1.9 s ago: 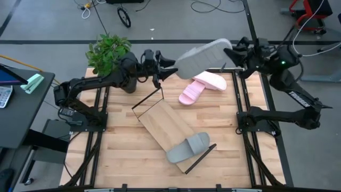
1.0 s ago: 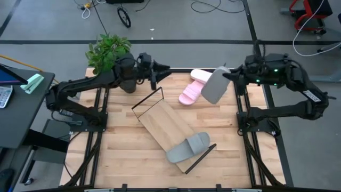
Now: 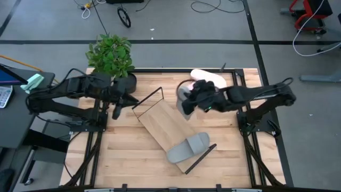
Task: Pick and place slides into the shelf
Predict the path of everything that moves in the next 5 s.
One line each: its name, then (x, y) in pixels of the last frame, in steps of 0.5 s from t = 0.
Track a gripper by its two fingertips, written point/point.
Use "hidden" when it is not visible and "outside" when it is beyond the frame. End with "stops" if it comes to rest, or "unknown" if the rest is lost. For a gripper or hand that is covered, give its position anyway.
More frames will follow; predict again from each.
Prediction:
gray slide sandal: (186, 103) hidden hidden hidden hidden (180, 131) (180, 133) stops
robot's left gripper: (139, 102)/(138, 104) (130, 100)/(130, 101) (130, 100)/(130, 101) (130, 100)/(130, 101) (130, 100)/(130, 101) (130, 100)/(130, 101) (130, 100)/(130, 101) (130, 100)/(130, 101) (130, 100)/(130, 102) (129, 102)/(128, 103) (130, 99)/(130, 101)
robot's right gripper: (184, 93)/(186, 91) (179, 105)/(181, 103) (177, 111)/(178, 109) (174, 116)/(176, 114) (169, 120)/(171, 118) (165, 127)/(167, 125) (162, 137)/(164, 135) (159, 145)/(164, 142) (158, 144)/(164, 138) (188, 105)/(194, 100) (206, 90)/(212, 87)

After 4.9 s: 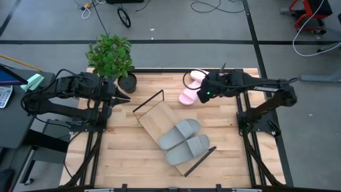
pink slide sandal: (194, 90) (194, 90) (194, 90) (194, 90) (194, 90) (194, 88) (198, 72) (195, 66) (181, 89) (171, 112) (166, 116)
pink slide sandal: (209, 79) (209, 79) (209, 79) (209, 79) (209, 79) (214, 84) (218, 81) (217, 80) (201, 81) (193, 83) (193, 83)
robot's left gripper: (130, 99)/(130, 101) (134, 95)/(134, 98) (143, 96)/(143, 97) (148, 96)/(148, 97) stops
robot's right gripper: (206, 90)/(213, 86) (203, 89)/(208, 86) (197, 86)/(201, 83) (194, 88)/(197, 85) (191, 91)/(194, 89) (191, 86)/(191, 86) (197, 69)/(197, 69) (197, 59)/(197, 59) (183, 90)/(183, 89) (169, 111)/(169, 111) (163, 115)/(163, 115)

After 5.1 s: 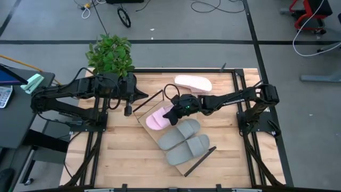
pink slide sandal: (165, 116) (158, 120) (157, 124) (161, 127) (162, 128) (162, 129) (163, 132) (164, 131) stops
robot's right gripper: (162, 116)/(163, 116) (158, 119)/(158, 119) (153, 124)/(153, 124) (157, 128)/(157, 128) (158, 130)/(158, 130) (158, 132)/(158, 131) (159, 134)/(159, 134) (159, 135)/(160, 134) (160, 136)/(162, 134) stops

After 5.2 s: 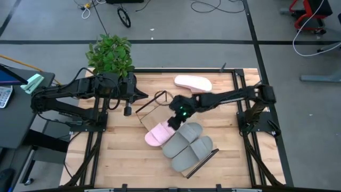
pink slide sandal: (193, 83) (193, 83) (193, 83) (193, 83) (193, 83) (193, 83) (195, 81) (196, 78) (207, 74) (207, 73) (193, 85)
robot's left gripper: (148, 96)/(148, 97) (148, 96)/(148, 97) (150, 93)/(150, 94) (160, 93)/(160, 95) (160, 87)/(160, 89) (160, 87)/(160, 89) (160, 87)/(160, 89) (160, 87)/(160, 88) (160, 87)/(160, 88) (157, 83)/(157, 84) (156, 89)/(156, 91)
robot's right gripper: (167, 127)/(170, 124) (195, 98)/(200, 95) (208, 95)/(213, 94) (213, 93)/(217, 94) (211, 87)/(215, 92) (210, 85)/(213, 91) (206, 84)/(208, 88) (206, 76)/(207, 77) (214, 69)/(214, 69) (214, 65)/(215, 65) (194, 79)/(195, 79)

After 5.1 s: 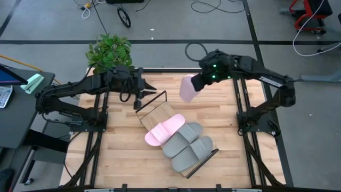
pink slide sandal: (190, 88) (181, 93) (181, 89) (183, 82) (184, 81) (184, 79) (184, 78) (184, 77) (181, 78) (177, 84) (173, 97)
robot's left gripper: (156, 90)/(156, 92) (159, 81)/(159, 91) (162, 76)/(161, 87) (175, 71)/(173, 82) (180, 73)/(178, 84) (186, 73)/(184, 83) (185, 79)/(184, 83) (184, 78)/(183, 81) (181, 80)/(180, 82) (178, 86)/(177, 88) (169, 102)/(167, 104)
robot's right gripper: (192, 81)/(193, 80) (183, 86)/(184, 86) (183, 85)/(184, 84) (185, 82)/(186, 80) (184, 84)/(185, 82) (184, 84)/(185, 83) (185, 84)/(186, 83) (189, 88)/(191, 81) (198, 83)/(201, 74) (215, 69)/(221, 62) (220, 66)/(226, 60)

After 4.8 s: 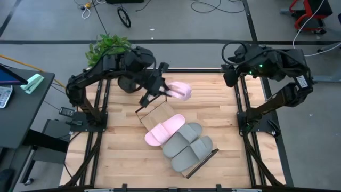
pink slide sandal: (175, 91) (168, 106) (163, 109) (160, 111) (157, 113) (156, 114) (156, 115) (155, 116) stops
robot's left gripper: (172, 93)/(171, 95) (164, 109)/(162, 111) (155, 112)/(154, 114) (148, 111)/(147, 113) (144, 116)/(144, 117) (142, 119)/(141, 120) (144, 121)/(143, 122) (144, 122)/(143, 123) (144, 122)/(143, 122) (142, 123)/(141, 123) (141, 125)/(140, 125)
robot's right gripper: (221, 66)/(227, 60) (218, 67)/(224, 61) (212, 75)/(218, 70) (207, 76)/(213, 71) (205, 75)/(210, 70) stops

